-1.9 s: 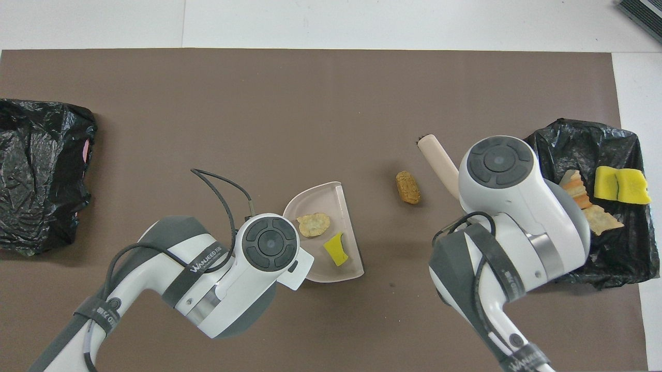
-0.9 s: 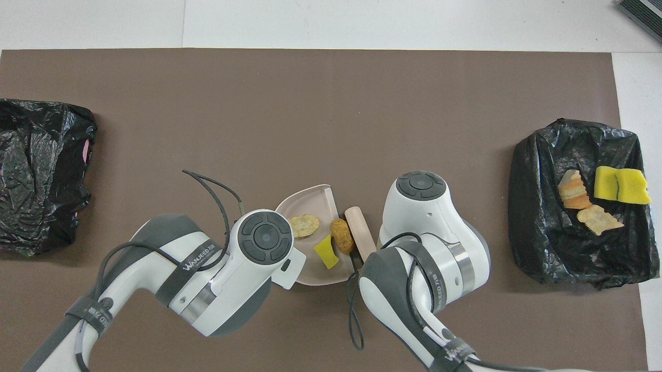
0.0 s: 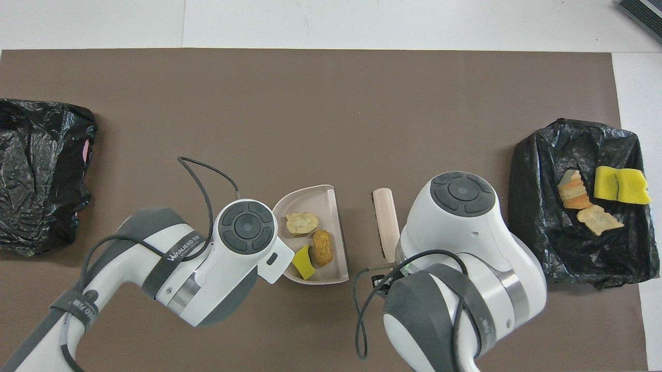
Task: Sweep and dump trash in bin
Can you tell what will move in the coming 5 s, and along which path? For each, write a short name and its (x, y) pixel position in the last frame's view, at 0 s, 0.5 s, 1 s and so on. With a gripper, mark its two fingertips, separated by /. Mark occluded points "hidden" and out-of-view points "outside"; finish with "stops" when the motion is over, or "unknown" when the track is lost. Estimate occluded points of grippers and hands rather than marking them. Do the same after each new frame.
beige dustpan: (301, 239) (264, 213) (190, 183) (82, 159) (6, 167) (2, 167) (1, 172) (0, 156) hidden hidden hidden
beige hand brush: (391, 251) (385, 279) (366, 306) (361, 321) (347, 318) stops
brown nugget: (323, 247) (288, 224) (217, 197) (115, 175) (25, 183) (1, 180) hidden (25, 190) (36, 204) stops
pale bread piece: (301, 222) (268, 198) (192, 170) (87, 147) (7, 154) hidden hidden (21, 147) (43, 143) stops
yellow sponge scrap: (303, 261) (266, 238) (193, 211) (92, 193) (6, 202) hidden hidden hidden hidden hidden (6, 178)
robot's left gripper: (240, 252)/(239, 238) (202, 222)/(202, 208) (115, 196)/(113, 180) outside outside outside outside outside outside outside outside
robot's right gripper: (405, 295)/(393, 297) (400, 324)/(387, 324) (374, 349)/(362, 349) (369, 362)/(357, 362) (353, 357)/(342, 358) (359, 356)/(334, 356) (369, 317)/(328, 319) (418, 243)/(375, 244) (468, 202)/(420, 200) (565, 184)/(509, 182) (657, 181)/(597, 180)

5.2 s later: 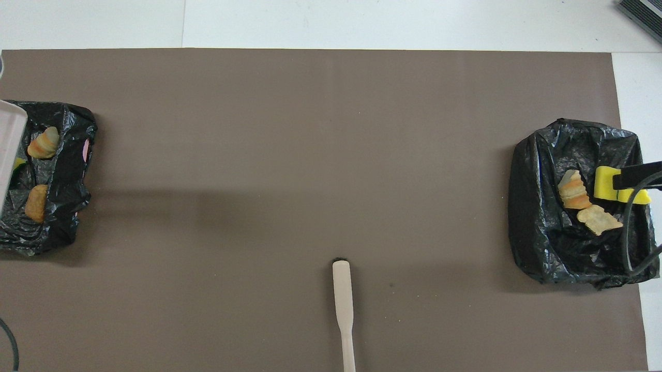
beige dustpan: (1, 153) (71, 150) (180, 150) (263, 151) (305, 144) (328, 149) (334, 151) stops
robot's left gripper: outside outside (111, 170)/(106, 155) (217, 192)/(206, 182) (288, 191)/(274, 188) (336, 190)/(322, 190) (344, 191)/(329, 191) (349, 181)/(310, 181) (278, 173)/(233, 169) (173, 185)/(121, 180) (93, 181)/(33, 176)
robot's right gripper: outside/(618, 182) outside/(604, 185) (654, 185)/(594, 186) (653, 184)/(594, 186) (644, 183)/(585, 186) stops

